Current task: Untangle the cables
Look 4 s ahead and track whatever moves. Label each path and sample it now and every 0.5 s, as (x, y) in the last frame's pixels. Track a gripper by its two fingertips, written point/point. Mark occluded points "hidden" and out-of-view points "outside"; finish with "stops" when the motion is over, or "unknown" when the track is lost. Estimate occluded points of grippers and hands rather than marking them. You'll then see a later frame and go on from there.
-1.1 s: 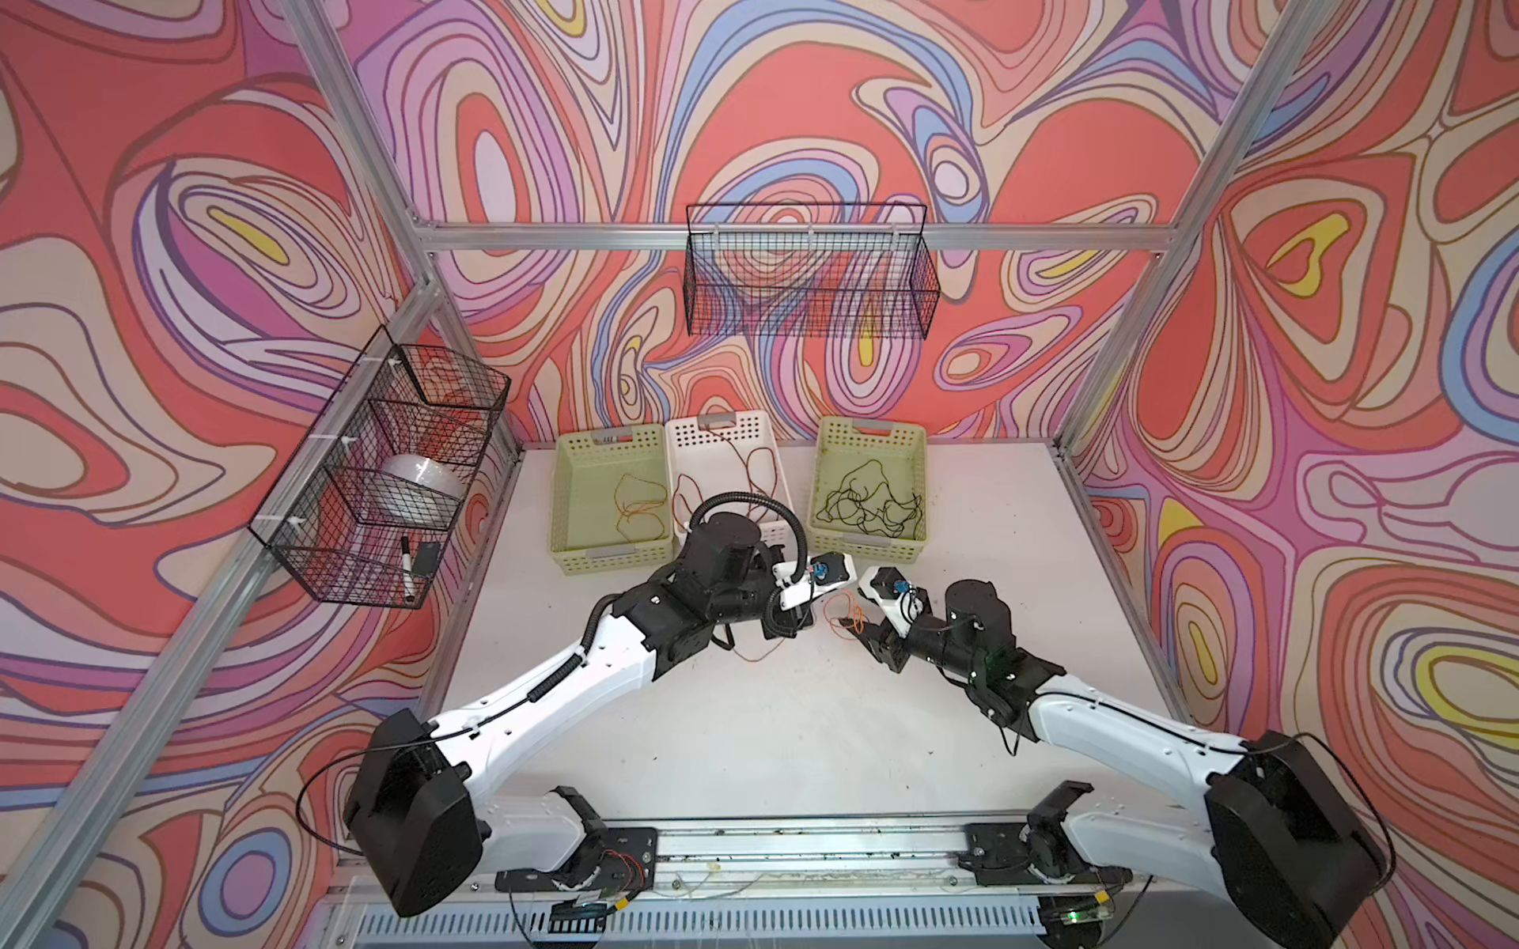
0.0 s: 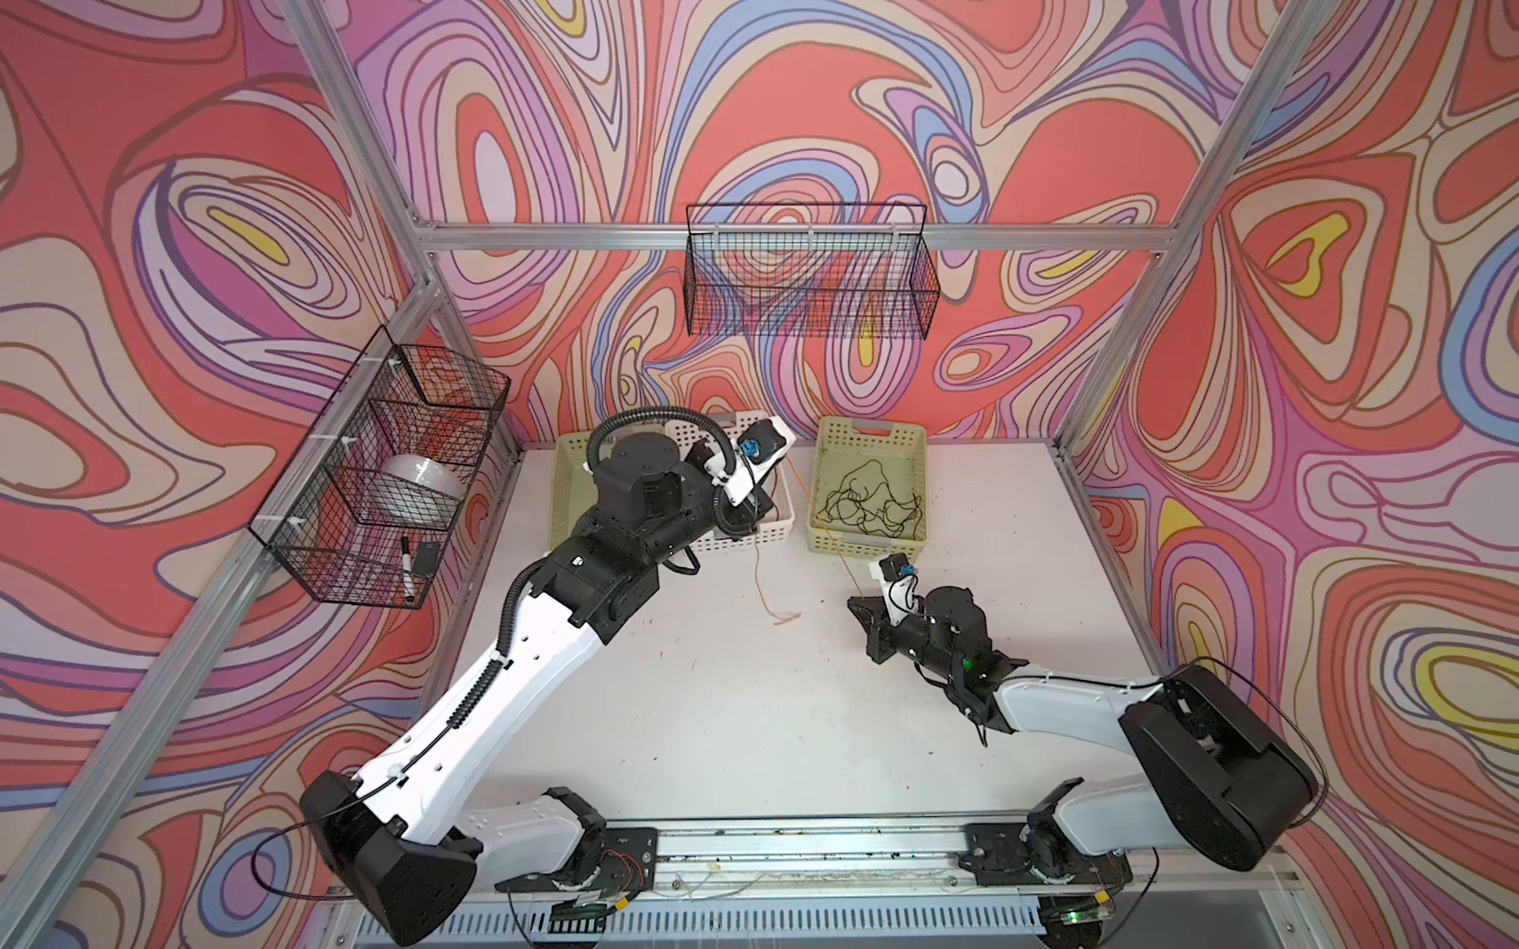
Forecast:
thin orange cable: (769, 577) (657, 482) (600, 451) (610, 486) (614, 504) stops
robot's left gripper: (781, 452)/(781, 453) (665, 325)/(665, 326) (566, 313)/(567, 313) (579, 379)/(580, 379) (591, 449)/(591, 449) (585, 492)/(637, 491) (582, 550)/(640, 550) (594, 595)/(650, 598) (588, 574)/(646, 575)
robot's right gripper: (850, 602)/(850, 602) (814, 592)/(836, 574) (805, 594)/(827, 574) (802, 597)/(823, 580) (824, 583)/(852, 567) (883, 553)/(925, 541) (956, 582)/(1014, 584) (951, 571)/(1005, 572) (945, 553)/(998, 552)

